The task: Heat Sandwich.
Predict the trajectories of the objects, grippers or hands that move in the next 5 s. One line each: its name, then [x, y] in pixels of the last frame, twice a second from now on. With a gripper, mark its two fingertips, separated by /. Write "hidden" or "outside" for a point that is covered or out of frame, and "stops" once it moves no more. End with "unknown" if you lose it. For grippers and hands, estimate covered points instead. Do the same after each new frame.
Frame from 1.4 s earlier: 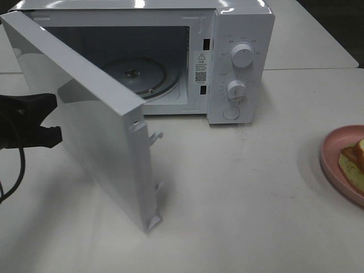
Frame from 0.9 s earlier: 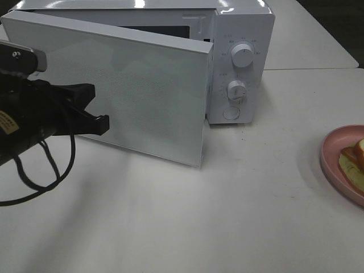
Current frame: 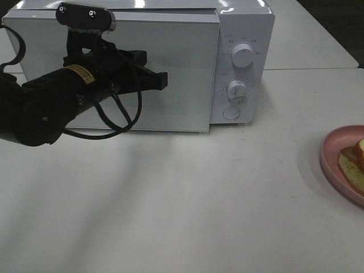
black robot gripper: [145, 57]/[166, 80] [164, 58]/[184, 79] [179, 57]/[199, 78] [181, 65]/[199, 86] [177, 81]/[190, 100] [172, 96]/[182, 115] [149, 118]/[154, 143] [103, 132]/[104, 166] outside outside outside

